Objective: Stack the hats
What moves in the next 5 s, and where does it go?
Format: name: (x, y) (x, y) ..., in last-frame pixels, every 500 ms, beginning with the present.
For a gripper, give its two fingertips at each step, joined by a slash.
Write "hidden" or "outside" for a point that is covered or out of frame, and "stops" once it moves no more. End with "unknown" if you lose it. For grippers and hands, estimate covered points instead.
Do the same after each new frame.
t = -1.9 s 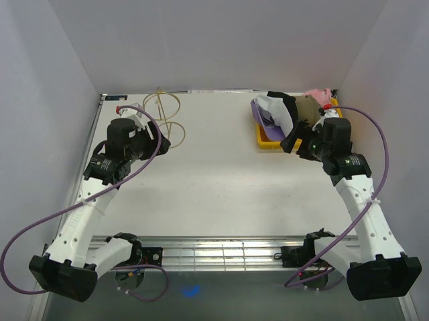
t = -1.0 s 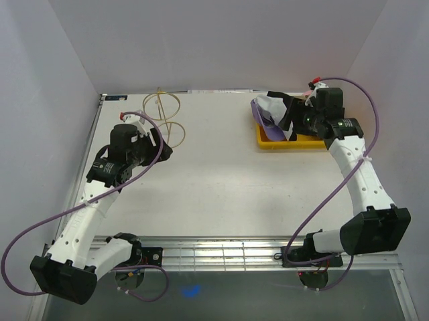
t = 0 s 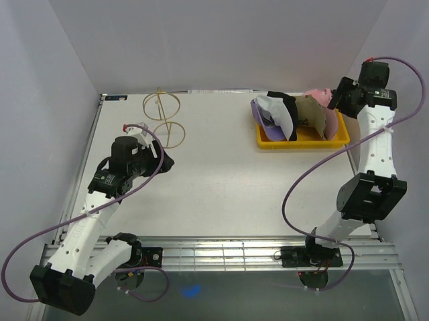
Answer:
pink cap: (322, 110) (322, 110) (322, 110) (322, 110) (324, 109) (329, 108) (341, 103) (323, 70) (236, 53) (180, 57) (151, 60)
robot's left gripper: (157, 164)/(173, 161) (159, 170)/(174, 168) (159, 173)/(175, 171) (159, 172)/(175, 170) (160, 173)/(176, 171) (160, 173)/(176, 171) (160, 174)/(176, 171) (161, 165)/(177, 162) (152, 104)/(167, 98) (141, 92)/(155, 83) (134, 96)/(148, 87)
robot's right gripper: (329, 107)/(344, 114) (328, 116)/(342, 122) (327, 120)/(340, 126) (329, 119)/(342, 126) (327, 119)/(334, 123) (329, 118)/(329, 118) (345, 105)/(345, 105) (343, 74)/(343, 74) (247, 65)/(247, 65) (186, 68)/(186, 68) (167, 78)/(167, 78)

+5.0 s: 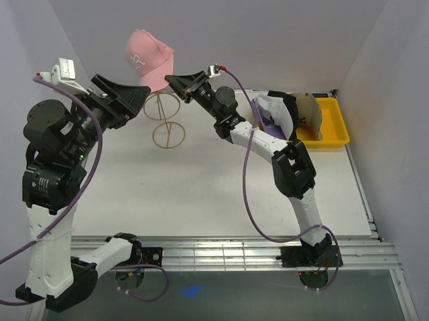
pink cap: (150, 59) (159, 71) (160, 86) (161, 96) (163, 104) (166, 108) (167, 112) (168, 115) (168, 118) (169, 115) (170, 114)
robot's left gripper: (134, 96)/(148, 86) (139, 100)/(153, 91) (140, 103)/(155, 94) (141, 106)/(157, 97) (142, 110)/(158, 101) (145, 115)/(161, 106) (144, 118)/(160, 109) (144, 119)/(160, 109) stops
robot's right gripper: (166, 77)/(166, 77) (175, 91)/(175, 91) (175, 102)/(175, 102) (177, 111)/(177, 111) (179, 118)/(179, 118) (182, 124)/(182, 124) (185, 128)/(184, 129) (185, 132)/(184, 134) (184, 137)/(184, 140) (183, 141)/(183, 147) (184, 147)/(186, 152)

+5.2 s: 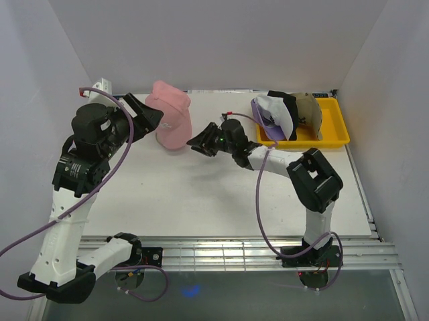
tan cap: (307, 112) (307, 112) (307, 112) (307, 112) (307, 112) (307, 112) (312, 109) (324, 102) (328, 50) (247, 29) (190, 37)
robot's left gripper: (145, 121)/(161, 111) (155, 125)/(170, 117) (160, 127)/(175, 120) (161, 129)/(177, 122) (162, 130)/(177, 123) (162, 130)/(177, 123) (162, 130)/(177, 123) (162, 130)/(177, 123) (161, 130)/(176, 124) (157, 131)/(173, 124) (147, 124)/(163, 116)
robot's right gripper: (188, 142)/(192, 146) (282, 86)/(288, 90) (315, 97)/(320, 101) (321, 103)/(329, 108) (314, 113)/(324, 117) (313, 116)/(318, 118) (317, 113)/(317, 113) (328, 105)/(328, 105) (327, 63)/(327, 63) (247, 47)/(247, 47) (198, 57)/(198, 57)

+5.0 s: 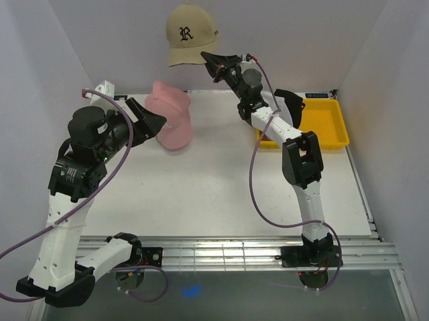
tan cap: (192, 35) (168, 57) (162, 71) (159, 79) (160, 90) (161, 94) (158, 87) (158, 88) (161, 99) (164, 107) (167, 112)
robot's right gripper: (202, 53)/(202, 53) (179, 72)/(179, 72) (176, 86)/(176, 86) (174, 93)/(174, 93) (175, 104)/(175, 104) (177, 109)/(177, 109) (174, 95)/(174, 95) (173, 99)/(173, 99) (176, 113)/(176, 113) (180, 123)/(180, 123) (182, 128)/(182, 128)

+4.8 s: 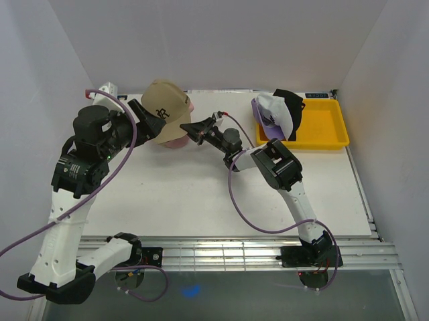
robot's right gripper: (181, 126)/(181, 126) (183, 132)/(183, 132) (184, 134)/(184, 134) (184, 136)/(184, 139) (183, 138)/(184, 140) (183, 139)/(184, 141) (183, 140)/(184, 142) (183, 141)/(184, 144) (183, 140)/(184, 143) (183, 140)/(185, 143) (184, 142)/(187, 145)

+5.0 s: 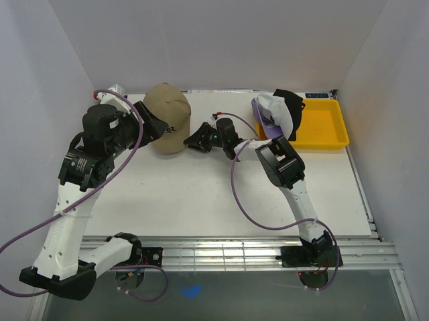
black cap: (290, 110) (290, 110) (290, 110) (290, 110) (290, 110) (290, 110) (290, 110) (291, 109) (299, 106) (315, 76) (300, 47)
robot's left gripper: (149, 131)/(166, 124) (149, 131)/(166, 124) (151, 132)/(168, 125) (154, 132)/(171, 124) (156, 133)/(173, 125) stops
robot's right gripper: (184, 142)/(187, 146) (187, 146)/(191, 149) (189, 140)/(194, 143) (212, 107)/(218, 109) (291, 88)/(297, 91) (297, 108)/(303, 112) (295, 117)/(300, 121) (293, 121)/(296, 124) (297, 116)/(297, 116) (314, 90)/(314, 90) (296, 66)/(296, 66)

